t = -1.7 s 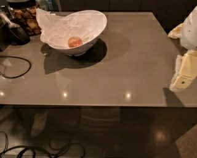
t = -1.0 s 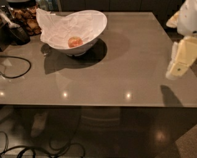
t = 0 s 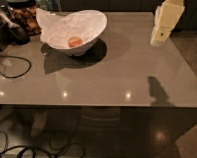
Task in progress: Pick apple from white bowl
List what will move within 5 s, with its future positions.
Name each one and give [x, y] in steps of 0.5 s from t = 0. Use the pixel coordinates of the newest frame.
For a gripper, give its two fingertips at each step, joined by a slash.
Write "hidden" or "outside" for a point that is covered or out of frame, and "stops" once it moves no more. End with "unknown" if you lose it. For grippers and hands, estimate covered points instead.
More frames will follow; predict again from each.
robot gripper: [156, 44]/[155, 39] [145, 34]/[145, 29] [134, 27]/[135, 22] [124, 22]/[125, 18] [115, 21]/[116, 17] [107, 20]/[108, 16] [100, 20]/[101, 16] [93, 21]/[94, 17] [85, 25]/[86, 21] [81, 28]/[82, 24] [81, 31]/[82, 27]

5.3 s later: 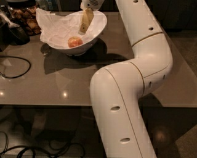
robot gripper: [81, 34]/[82, 30] [80, 36]/[81, 31] [78, 38]/[79, 34] [77, 41]/[77, 35] [77, 42]/[77, 36] [76, 44]/[77, 38] [76, 45]/[76, 40] [76, 47]/[76, 41] [76, 48]/[76, 42] [75, 49]/[76, 43] [75, 51]/[75, 44]

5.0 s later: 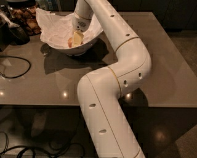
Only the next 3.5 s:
red-yellow apple: [75, 43] [75, 43] [75, 43] [75, 42] [74, 39] [71, 29] [68, 19] [60, 9]
robot gripper: [75, 51]/[75, 44] [74, 51]/[75, 44] [74, 51]/[75, 45] [73, 50]/[74, 44] [72, 46]/[74, 40] [69, 37]/[71, 30] [66, 27]/[68, 21] [58, 19]/[61, 12]

